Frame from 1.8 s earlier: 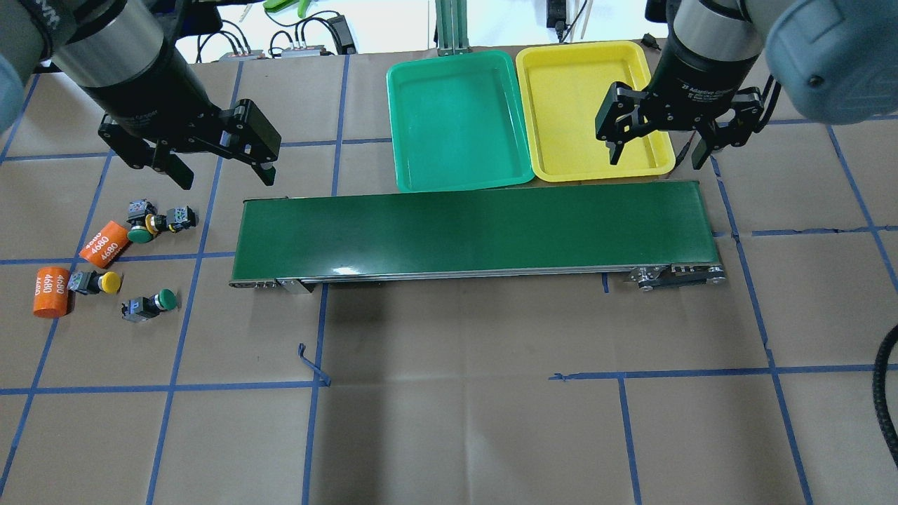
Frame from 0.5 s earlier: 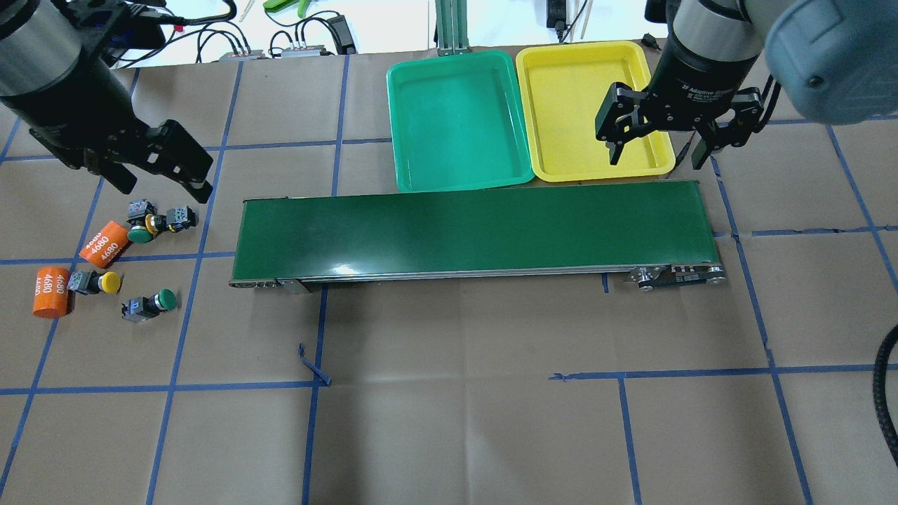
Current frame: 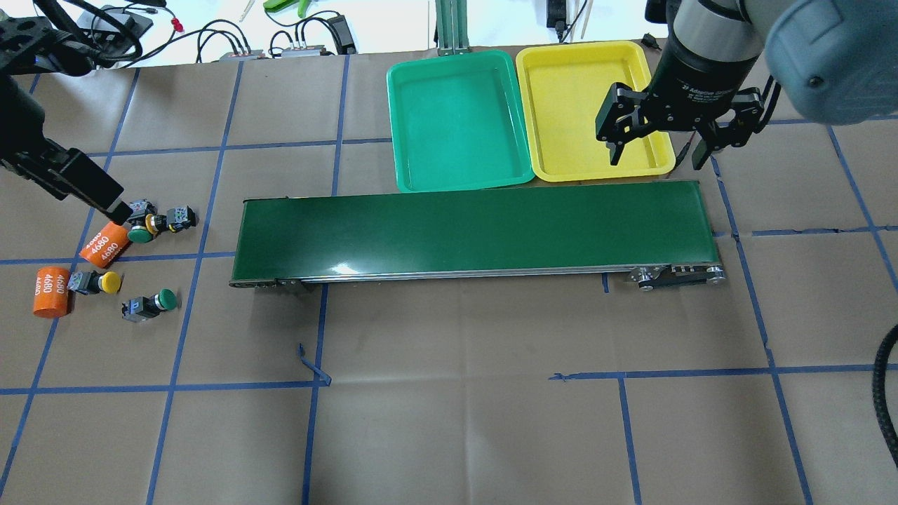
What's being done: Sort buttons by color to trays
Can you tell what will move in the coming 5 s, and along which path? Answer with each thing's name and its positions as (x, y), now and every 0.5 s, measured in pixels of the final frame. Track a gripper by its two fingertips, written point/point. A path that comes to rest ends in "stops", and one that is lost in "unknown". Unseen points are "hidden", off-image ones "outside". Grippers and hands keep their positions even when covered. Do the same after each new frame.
green push button: (149, 304) (149, 304) (149, 304) (149, 304) (149, 304) (149, 304) (150, 304) (152, 289) (156, 264) (181, 249) (226, 243)
robot's left gripper: (72, 198)/(124, 221) (63, 207)/(89, 245) (85, 213)/(96, 254) (110, 227)/(115, 270) (129, 254)/(128, 296) (145, 271)/(140, 311) (151, 287)/(144, 327) (146, 302)/(142, 322) (139, 281)/(137, 296) (182, 225)/(177, 241) (250, 220)/(246, 236)

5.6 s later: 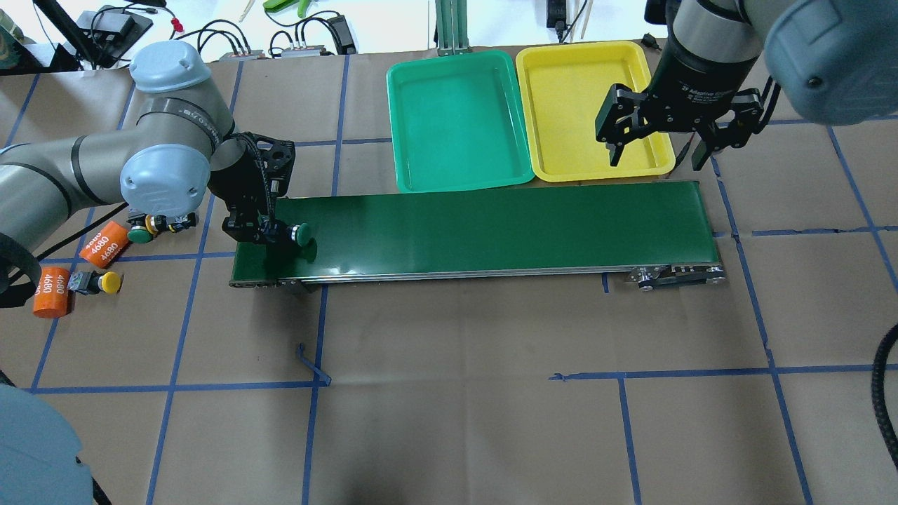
green push button: (283, 234) (308, 232) (333, 230) (362, 228) (394, 227) (434, 224) (459, 224) (492, 223) (522, 221) (549, 220) (573, 218)
yellow push button: (170, 220) (170, 220) (170, 220) (170, 220) (170, 220) (167, 209) (192, 194) (259, 211) (283, 226) (305, 232) (328, 231)
robot's left gripper: (267, 213)/(260, 242) (200, 193)/(198, 234) (169, 196)/(165, 234) (175, 204)/(168, 241) (181, 216)/(176, 237) (177, 207)/(172, 225) (211, 192)/(204, 212) (268, 207)/(262, 228) (300, 221)/(295, 242) (297, 216)/(289, 250) (225, 203)/(221, 247)
robot's right gripper: (616, 159)/(690, 164) (617, 159)/(691, 164) (617, 160)/(692, 161) (622, 174)/(690, 156) (636, 217)/(679, 173) (648, 232)/(652, 173) (630, 223)/(633, 165) (581, 230)/(586, 177) (540, 239)/(546, 190) (542, 246)/(546, 198) (583, 233)/(581, 189)

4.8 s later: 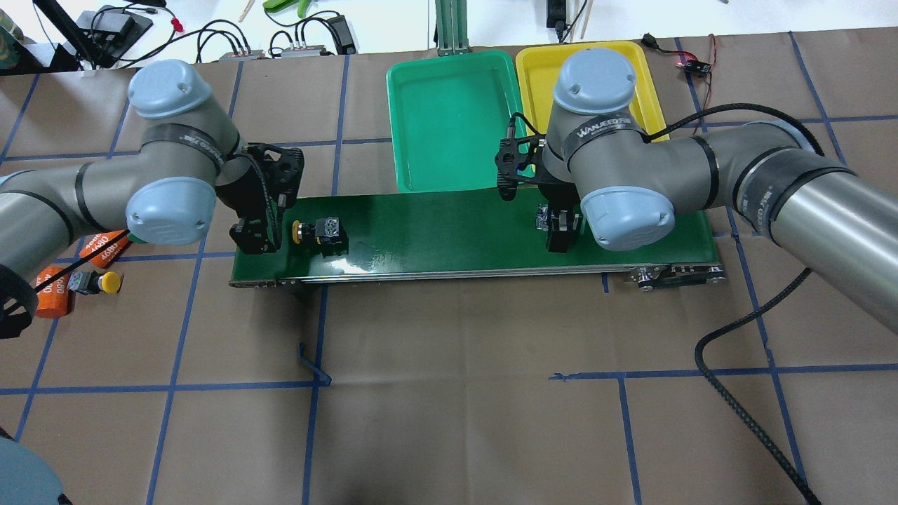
green push button: (561, 219) (589, 217) (623, 213) (657, 183) (623, 131) (535, 105) (477, 127) (454, 150) stops
yellow push button: (317, 231) (344, 230) (377, 229) (408, 228) (437, 227) (465, 225) (493, 224) (523, 223) (547, 222) (581, 221) (609, 220)
orange cylinder: (104, 244) (104, 244) (104, 244) (104, 244) (102, 242) (96, 237) (101, 224) (145, 203) (218, 199) (274, 211) (293, 221)
robot's left gripper: (268, 205)/(260, 249) (178, 202)/(179, 244) (113, 205)/(124, 244) (101, 213)/(119, 246) (101, 222)/(120, 252) (100, 237)/(111, 254) (95, 221)/(104, 240) (151, 196)/(154, 219) (242, 191)/(240, 215) (282, 207)/(279, 230) (293, 214)/(289, 243)
robot's right gripper: (562, 240)/(562, 193) (595, 228)/(592, 190) (623, 220)/(619, 198) (659, 199)/(655, 183) (628, 132)/(627, 114) (514, 107)/(514, 92) (474, 131)/(475, 113) (494, 125)/(495, 84) (593, 160)/(586, 117) (628, 226)/(618, 181) (622, 233)/(611, 188)

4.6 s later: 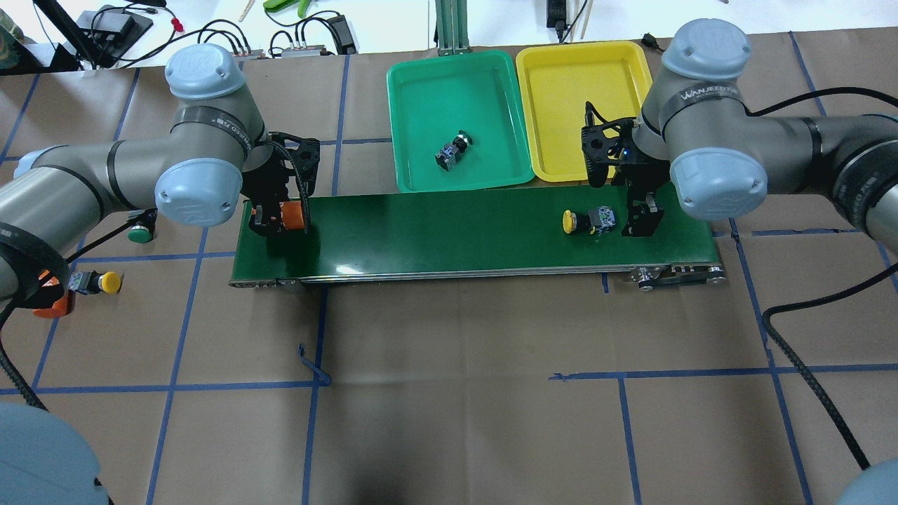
yellow push button: (589, 220) (613, 220) (651, 216) (684, 205) (693, 157) (660, 141) (614, 136) (582, 133) stops
orange cylinder: (281, 216) (295, 223) (322, 230) (350, 232) (374, 231) (401, 231) (429, 229) (460, 228) (496, 227) (522, 226) (550, 225)
green push button: (140, 222) (140, 222) (140, 222) (140, 222) (140, 222) (142, 221) (143, 221) (144, 218) (144, 211) (147, 210) (199, 213)
robot's left gripper: (286, 210)/(282, 233) (294, 211)/(288, 245) (251, 189)/(249, 232) (199, 190)/(187, 231) (169, 196)/(144, 234) (148, 195)/(121, 230) (162, 200)/(136, 234) (168, 203)/(147, 230) (162, 204)/(150, 222) (164, 206)/(155, 225) (223, 205)/(219, 226)
robot's right gripper: (626, 230)/(617, 184) (623, 234)/(612, 190) (667, 227)/(659, 200) (705, 211)/(699, 191) (704, 143)/(700, 122) (640, 102)/(636, 84) (604, 124)/(599, 106) (605, 123)/(597, 83) (624, 130)/(619, 85) (640, 183)/(636, 129) (644, 183)/(640, 127)

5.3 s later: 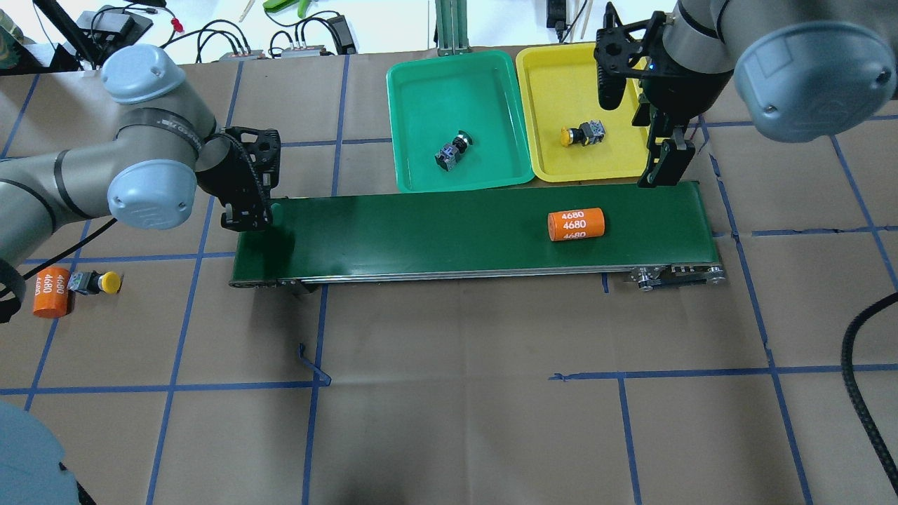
orange cylinder: (575, 224) (600, 223) (637, 221) (665, 220) (696, 220) (733, 227) (768, 233) stops
green push button: (258, 213) (291, 223) (315, 230) (340, 228) (369, 227) (393, 226) (424, 225) (453, 224) (472, 222) (510, 216) (549, 210)
yellow push button: (95, 282) (95, 282) (95, 282) (95, 282) (95, 282) (95, 282) (95, 282) (95, 282) (103, 277) (134, 256) (165, 235)
robot's left gripper: (262, 208)/(261, 228) (293, 220)/(295, 240) (279, 201)/(285, 242) (206, 194)/(208, 236) (153, 212)/(149, 254) (124, 239)/(112, 281) (109, 250)/(93, 292) (102, 261)/(84, 303) (102, 269)/(90, 296) (100, 263)/(93, 282) (144, 236)/(138, 254)
robot's right gripper: (644, 182)/(639, 126) (644, 184)/(636, 129) (645, 187)/(634, 132) (639, 198)/(629, 144) (623, 199)/(613, 146) (616, 201)/(606, 148) (559, 203)/(553, 154) (531, 211)/(528, 163) (525, 222)/(524, 176) (522, 244)/(523, 201) (541, 235)/(539, 209)

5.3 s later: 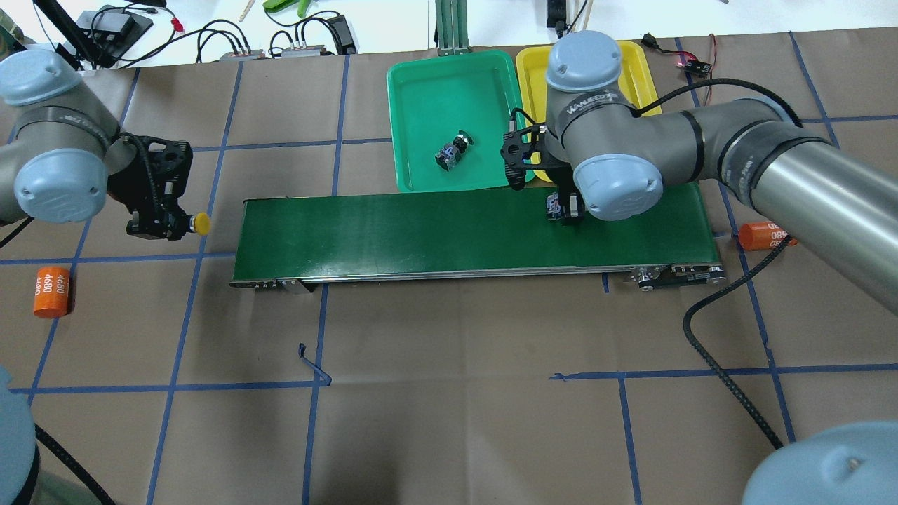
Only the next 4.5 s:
green push button: (571, 206) (583, 173) (570, 128) (515, 133) (485, 156) stops
yellow push button: (184, 223) (238, 224) (270, 226) (292, 229) (318, 231) (346, 229) (371, 229) (397, 228) (428, 226) (460, 225)
robot's left gripper: (186, 220)/(181, 239) (255, 220)/(251, 239) (269, 222)/(266, 241) (263, 214)/(258, 248) (199, 206)/(196, 248) (110, 219)/(120, 258) (56, 233)/(80, 265) (30, 265)/(72, 279) (32, 281)/(71, 284) (48, 290)/(72, 292)
robot's right gripper: (567, 218)/(565, 197) (584, 176)/(583, 154) (547, 127)/(547, 107) (498, 138)/(498, 119) (481, 147)/(482, 116) (524, 135)/(526, 92) (595, 162)/(593, 113) (600, 210)/(597, 160) (587, 216)/(584, 166) (561, 219)/(556, 171)

